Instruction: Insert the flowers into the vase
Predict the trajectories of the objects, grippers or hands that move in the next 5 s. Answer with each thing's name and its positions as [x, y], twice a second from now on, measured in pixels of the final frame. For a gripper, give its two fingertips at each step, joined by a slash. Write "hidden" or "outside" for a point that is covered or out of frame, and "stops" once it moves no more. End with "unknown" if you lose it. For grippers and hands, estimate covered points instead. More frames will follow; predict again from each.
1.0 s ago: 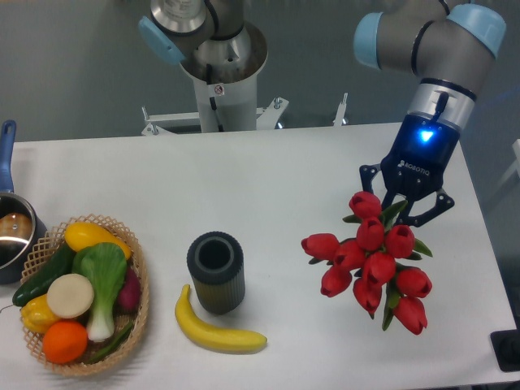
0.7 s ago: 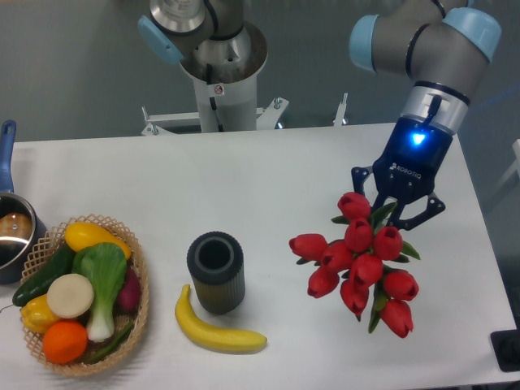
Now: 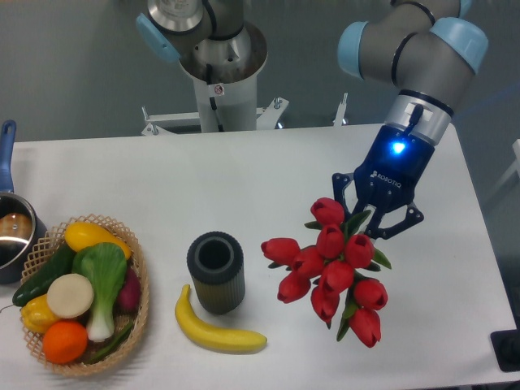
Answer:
red tulip bouquet: [332, 264] [303, 261] [234, 231] [195, 203] [178, 196] [178, 204] [190, 221] [198, 230] [206, 238] [209, 243] [207, 245]
gripper: [355, 258]/[343, 252] [332, 260]/[321, 253] [261, 253]/[251, 244] [215, 238]/[207, 228] [193, 230]/[185, 219] [193, 237]/[186, 226] [202, 249]/[193, 237] [204, 255]/[195, 243] [218, 263]/[210, 252] [219, 264]/[210, 252] [223, 265]/[213, 252]

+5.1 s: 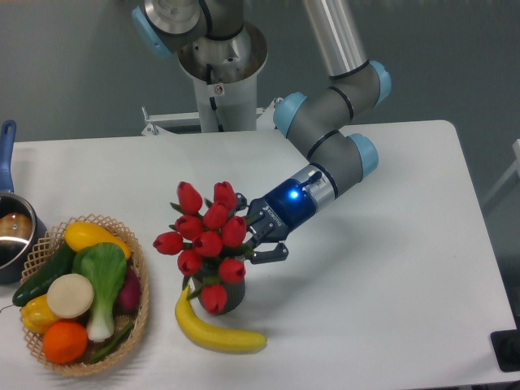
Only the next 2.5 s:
gripper: [223, 265]/[212, 251] [224, 268]/[209, 249] [247, 271]/[214, 232] [263, 252]/[227, 217] [333, 223]/[290, 198] [410, 150]/[360, 142]

